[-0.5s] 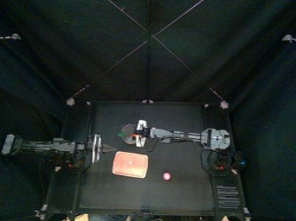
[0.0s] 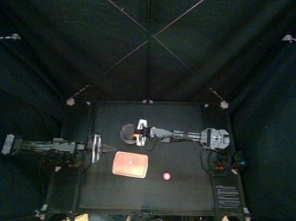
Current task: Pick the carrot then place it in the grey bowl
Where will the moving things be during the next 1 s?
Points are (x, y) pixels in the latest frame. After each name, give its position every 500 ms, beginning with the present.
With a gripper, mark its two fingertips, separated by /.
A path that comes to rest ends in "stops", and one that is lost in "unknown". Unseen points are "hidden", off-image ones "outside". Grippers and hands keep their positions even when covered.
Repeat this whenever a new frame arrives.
robot's right gripper: (132, 140)/(133, 130) (140, 136)/(142, 125) (165, 149)/(166, 137)

